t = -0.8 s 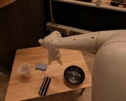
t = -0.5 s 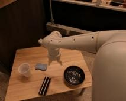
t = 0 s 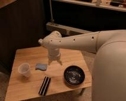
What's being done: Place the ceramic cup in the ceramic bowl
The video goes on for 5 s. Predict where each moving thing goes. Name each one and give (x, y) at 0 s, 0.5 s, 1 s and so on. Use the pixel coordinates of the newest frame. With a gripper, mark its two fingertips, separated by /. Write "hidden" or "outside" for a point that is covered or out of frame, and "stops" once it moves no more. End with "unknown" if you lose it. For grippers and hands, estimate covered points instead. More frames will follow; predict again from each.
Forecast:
robot gripper: (49, 65)/(62, 65) (49, 65)/(62, 65) (49, 65)/(62, 65) (49, 64)/(62, 64) (40, 56)/(54, 55) (32, 61)/(45, 59) (25, 65)/(38, 62) (23, 67)/(36, 64) (23, 69)/(36, 65) (24, 70)/(37, 65) (25, 70)/(37, 66)

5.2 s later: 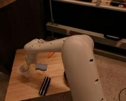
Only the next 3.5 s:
translucent white cup: (25, 70) (26, 71) (30, 69) (40, 64) (55, 61) (63, 64) (69, 69) (74, 72)
robot gripper: (26, 70)/(36, 66) (31, 69)/(32, 68) (33, 68)/(34, 67) (45, 62)/(46, 62) (59, 60)/(61, 59) (67, 63)/(68, 63) (73, 68)/(74, 68) (78, 71)/(79, 71)

